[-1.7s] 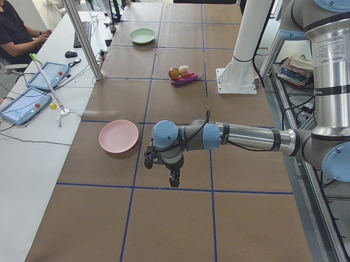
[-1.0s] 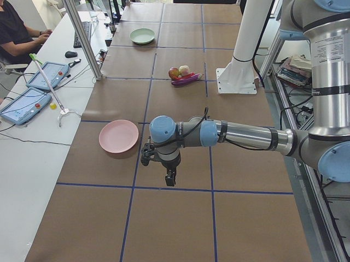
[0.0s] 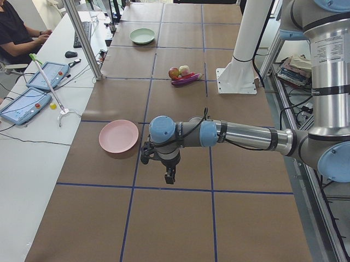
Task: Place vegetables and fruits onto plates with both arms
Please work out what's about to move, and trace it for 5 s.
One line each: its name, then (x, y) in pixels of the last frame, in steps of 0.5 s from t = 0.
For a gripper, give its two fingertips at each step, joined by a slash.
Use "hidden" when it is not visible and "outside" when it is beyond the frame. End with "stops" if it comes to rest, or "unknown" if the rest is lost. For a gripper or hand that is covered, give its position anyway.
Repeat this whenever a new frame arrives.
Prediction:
pale peach: (184, 70) (184, 70) (184, 70) (184, 70) (184, 70) (184, 70) (183, 65) (180, 55) (170, 47) (155, 39) (142, 32)
robot's left gripper: (173, 180)/(176, 161) (173, 180)/(176, 161) (172, 178)/(175, 160) (172, 177)/(175, 158) (172, 177)/(175, 158) (172, 176)/(175, 157) (172, 175)/(175, 156) (171, 173)/(175, 155) (166, 166)/(171, 148) (165, 137)/(166, 121) (171, 107)/(169, 94)
robot's right gripper: (180, 7)/(180, 4) (173, 19)/(172, 16) (170, 44)/(169, 41) (178, 65)/(179, 60) (182, 71)/(182, 65) (182, 75)/(183, 67) (184, 76)/(184, 69) (183, 66)/(183, 60) (168, 47)/(167, 40) (150, 38)/(148, 32) (143, 35)/(141, 29)

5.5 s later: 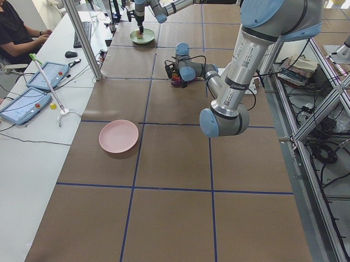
red-yellow pomegranate: (174, 73) (174, 73) (174, 73) hidden hidden hidden (174, 73) (173, 72) (172, 71) (171, 71) (162, 59)
purple eggplant: (186, 80) (186, 80) (186, 80) (175, 81) (165, 82) (144, 97) (122, 117) (114, 128) (113, 131) (111, 135) (111, 136)
robot's left gripper: (183, 88)/(180, 78) (187, 86)/(183, 78) (187, 86)/(184, 79) (187, 84)/(185, 80) (168, 82)/(167, 79) (140, 101)/(139, 97) (116, 124)/(115, 121) (110, 133)/(109, 129) (110, 138)/(109, 134) (111, 143)/(109, 131) (115, 135)/(112, 123)
robot's right gripper: (143, 36)/(140, 28) (143, 36)/(140, 28) (143, 36)/(141, 28) (143, 35)/(140, 28) (147, 43)/(146, 37) (160, 58)/(162, 53) (172, 70)/(175, 64) (172, 76)/(177, 69) (172, 78)/(176, 72) (172, 78)/(175, 72) (159, 64)/(161, 59)

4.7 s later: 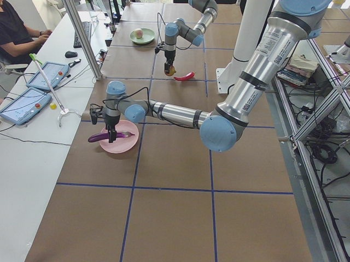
red-yellow pomegranate: (170, 70) (158, 51) (146, 34) (147, 32) stops
red chili pepper: (185, 77) (185, 77) (185, 77) (185, 77) (185, 77) (185, 77) (185, 77) (171, 84) (151, 95) (133, 107) (125, 123)
robot's left gripper: (111, 142)/(109, 130) (119, 129)/(116, 116) (136, 113)/(131, 101) (159, 99)/(154, 89) (179, 84)/(173, 76) (184, 81)/(179, 74) (183, 81)/(179, 77) (172, 78)/(170, 76) (144, 87)/(143, 85) (125, 119)/(124, 117) (113, 143)/(112, 140)
robot's right gripper: (169, 75)/(172, 70) (152, 54)/(154, 49) (147, 38)/(148, 33) (147, 36)/(147, 30) (146, 35)/(147, 28) (145, 32)/(146, 26) (146, 31)/(147, 25) (146, 31)/(147, 25) (148, 26)/(150, 22) (153, 20)/(154, 17) (156, 18)/(157, 16)

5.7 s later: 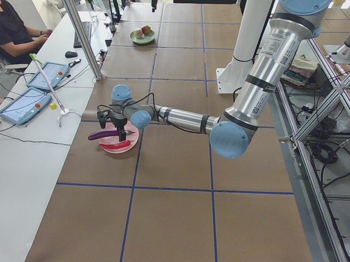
robot's left gripper: (121, 141)/(117, 128) (138, 156)/(140, 141) (138, 174)/(144, 156) (158, 187)/(162, 167) (166, 187)/(168, 167) (172, 183)/(173, 163) (177, 182)/(177, 163) (177, 179)/(176, 159) stops
robot's right gripper: (155, 15)/(157, 12) (160, 6)/(161, 3) (170, 2)/outside (175, 3)/outside (180, 3)/outside (181, 3)/outside (180, 4)/(178, 1) (180, 7)/(179, 4) (181, 8)/(180, 6) (178, 7)/(176, 5) (177, 6)/(175, 4)

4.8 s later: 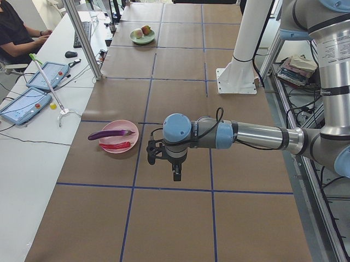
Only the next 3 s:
robot's left gripper: (177, 177)/(176, 157) (176, 174)/(176, 154) (173, 175)/(174, 156) (168, 177)/(169, 158) (175, 180)/(176, 161) (173, 176)/(175, 158) (172, 173)/(174, 155)
robot's right gripper: (176, 6)/(175, 4) (179, 5)/(177, 3) (184, 4)/outside (188, 5)/(187, 1) stops

